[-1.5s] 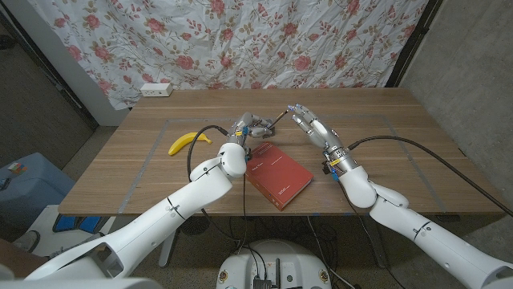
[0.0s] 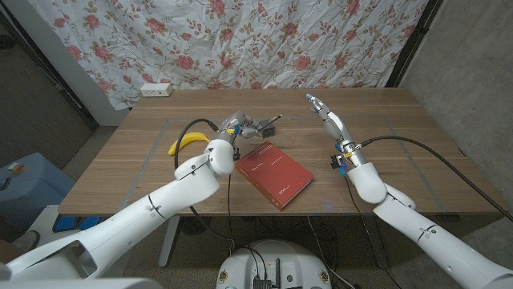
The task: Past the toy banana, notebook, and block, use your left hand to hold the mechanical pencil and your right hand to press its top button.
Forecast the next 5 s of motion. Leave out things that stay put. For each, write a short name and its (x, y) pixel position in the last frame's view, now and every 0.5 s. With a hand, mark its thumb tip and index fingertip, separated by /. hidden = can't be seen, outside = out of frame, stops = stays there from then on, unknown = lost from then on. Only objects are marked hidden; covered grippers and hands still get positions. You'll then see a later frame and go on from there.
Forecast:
mechanical pencil: (267, 124) (262, 128) (255, 132) (251, 137) (249, 141) (247, 144) (246, 146) (248, 148) (250, 150) stops
left robot hand: (259, 132)/(260, 127) (253, 135)/(253, 129) (246, 137)/(248, 131) (242, 139)/(244, 135) (239, 143)/(243, 139) (238, 146)/(242, 141) (236, 147)/(241, 142) (237, 149)/(242, 144) (240, 149)/(244, 145) stops
right robot hand: (313, 109)/(307, 96) (316, 110)/(315, 94) (320, 112)/(323, 94) (324, 114)/(328, 96) (327, 117)/(333, 99) (328, 119)/(335, 101) (329, 121)/(337, 104) (330, 123)/(338, 105) stops

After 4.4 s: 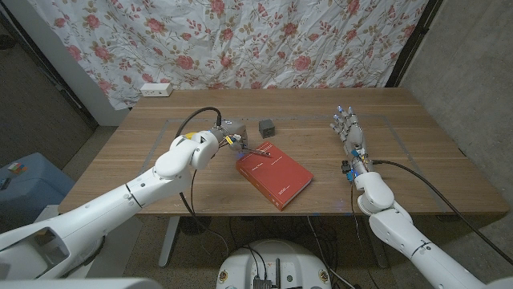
left robot hand: (241, 150)/(246, 146) (241, 151)/(246, 146) (241, 151)/(246, 145) (240, 151)/(246, 143) (240, 150)/(245, 140) (243, 149)/(243, 137) (240, 139)/(239, 126) (237, 130)/(233, 119) (232, 123)/(227, 115) (227, 117)/(221, 111) (224, 113)/(217, 108)
right robot hand: (331, 125)/(339, 108) (331, 126)/(340, 109) (331, 127)/(340, 110) (332, 128)/(341, 111) (333, 129)/(341, 114) (332, 128)/(339, 116) (329, 126)/(336, 112) (327, 124)/(335, 110) (325, 122)/(333, 108) (323, 119)/(332, 106) (322, 118)/(331, 104)

